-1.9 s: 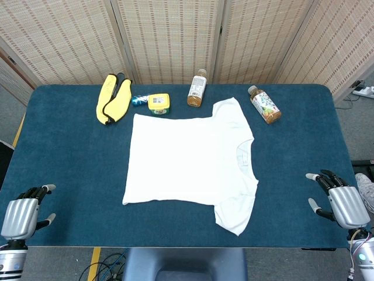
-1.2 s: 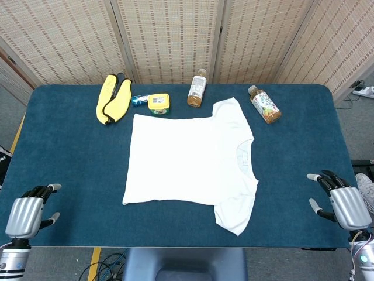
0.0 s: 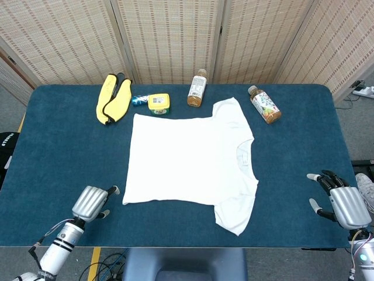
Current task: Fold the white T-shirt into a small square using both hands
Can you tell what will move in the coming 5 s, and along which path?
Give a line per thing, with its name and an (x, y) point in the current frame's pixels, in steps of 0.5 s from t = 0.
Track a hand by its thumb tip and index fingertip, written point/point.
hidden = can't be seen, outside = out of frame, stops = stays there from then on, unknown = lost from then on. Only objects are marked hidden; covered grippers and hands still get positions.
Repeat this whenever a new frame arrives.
left robot hand: (109, 211)/(119, 193) (121, 211)/(130, 193) (127, 207)/(136, 190) (127, 204)/(133, 187) (126, 201)/(131, 188) (127, 197)/(131, 190) (126, 196)/(129, 193) stops
right robot hand: (310, 200)/(308, 176) (310, 200)/(308, 176) (313, 200)/(310, 175) (311, 199)/(308, 174) (310, 199)/(307, 175) (310, 199)/(308, 175) (305, 201)/(301, 177) (281, 206)/(272, 189) (264, 213)/(257, 200) (257, 213)/(251, 202) (254, 211)/(248, 201)

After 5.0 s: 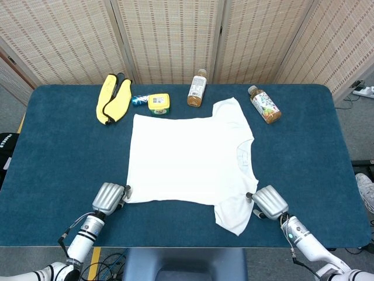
white T-shirt: (193, 163) (193, 163) (193, 163) (193, 163) (193, 162) (190, 163) (179, 168) (171, 179) (171, 192) (173, 199) (175, 196)
left robot hand: (126, 198)/(129, 196) (126, 198)/(129, 196) (126, 198)/(129, 196) (125, 198)/(128, 195) (124, 196)/(127, 193) (116, 193)/(119, 190) (96, 196)/(100, 192) (83, 213)/(87, 209) (78, 228)/(82, 224) (73, 234)/(77, 230) (75, 223)/(79, 220)
right robot hand: (254, 211)/(248, 201) (252, 210)/(246, 200) (249, 208)/(244, 200) (247, 205)/(243, 200) (245, 204)/(242, 199) (246, 206)/(244, 200) (241, 210)/(239, 203) (252, 219)/(249, 213) (268, 231)/(266, 225) (277, 238)/(275, 233) (273, 233)/(272, 227)

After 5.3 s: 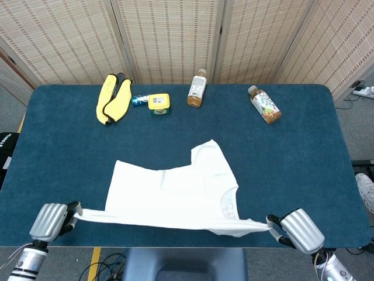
white T-shirt: (175, 194) (176, 188) (176, 186) stops
left robot hand: (77, 217)/(81, 214) (95, 192)/(99, 189) (105, 180)/(108, 176) (109, 174)/(111, 170) (107, 170)/(110, 166) (103, 168)/(108, 161) (97, 168)/(103, 158) (93, 170)/(99, 158) (90, 170)/(96, 159) (88, 171)/(94, 159) (87, 171)/(93, 159)
right robot hand: (271, 230)/(269, 224) (256, 207)/(254, 201) (248, 196)/(246, 190) (244, 189)/(242, 184) (241, 186)/(238, 179) (238, 181)/(235, 174) (234, 173)/(232, 167) (233, 167)/(231, 161) (232, 164)/(230, 158) (234, 168)/(229, 144) (235, 179)/(227, 152)

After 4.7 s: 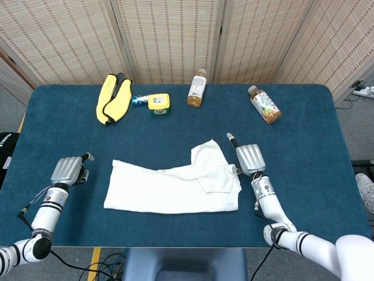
left robot hand: (88, 171)/(93, 159) (87, 171)/(93, 160) (86, 172)/(91, 161) (85, 173)/(90, 161) (84, 173)/(89, 161) (82, 173)/(87, 161) (79, 174)/(84, 162) (78, 175)/(83, 163) (75, 177)/(80, 164) (74, 179)/(79, 166) (73, 180)/(78, 168)
right robot hand: (236, 171)/(228, 135) (234, 185)/(226, 164) (233, 193)/(225, 179) (232, 193)/(224, 181) (229, 186)/(223, 177) (224, 168)/(220, 161) (220, 152)/(216, 145) (218, 148)/(214, 139) (216, 147)/(209, 129) (216, 149)/(210, 134) (216, 150)/(211, 140)

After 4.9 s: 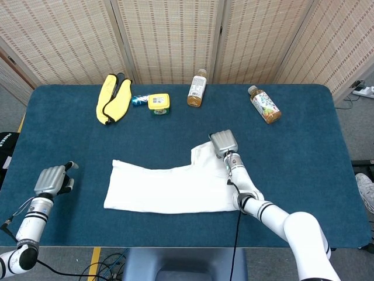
left robot hand: (73, 180)/(78, 167) (73, 180)/(78, 168) (75, 180)/(79, 167) (76, 179)/(81, 167) (77, 179)/(82, 166) (82, 182)/(89, 167) (94, 186)/(104, 170) (103, 183)/(115, 171) (107, 183)/(117, 172) (112, 184)/(122, 175) (114, 184)/(123, 177)
right robot hand: (216, 149)/(211, 139) (216, 150)/(213, 143) (221, 162)/(218, 155) (227, 174)/(223, 167) (233, 181)/(225, 170) (242, 179)/(230, 159) (260, 174)/(248, 151) (268, 180)/(258, 155) (272, 181)/(262, 157) (273, 182)/(264, 157) (274, 182)/(265, 157)

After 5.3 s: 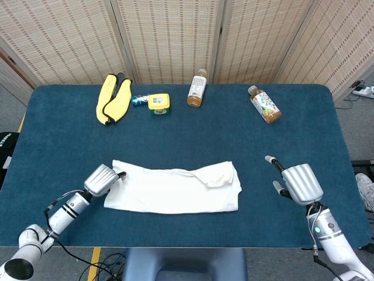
white T-shirt: (173, 188) (173, 188) (173, 188) (170, 188) (162, 188) (152, 188) (156, 189) (167, 189) (176, 189) (178, 188) (179, 188)
left robot hand: (115, 184)/(123, 179) (114, 181)/(122, 177) (113, 181)/(119, 177) (106, 184)/(112, 180) (90, 185)/(95, 180) (81, 185)/(86, 180) (103, 184)/(109, 178) (140, 184)/(146, 179) (172, 186)/(177, 181) (189, 187)/(195, 182) (199, 186)/(203, 182)
right robot hand: (274, 182)/(266, 157) (273, 183)/(265, 158) (272, 184)/(264, 159) (270, 184)/(262, 160) (269, 185)/(260, 160) (269, 185)/(260, 160) (275, 186)/(268, 161) (282, 187)/(275, 161) (286, 187)/(280, 160) (290, 186)/(284, 160) (293, 186)/(288, 159)

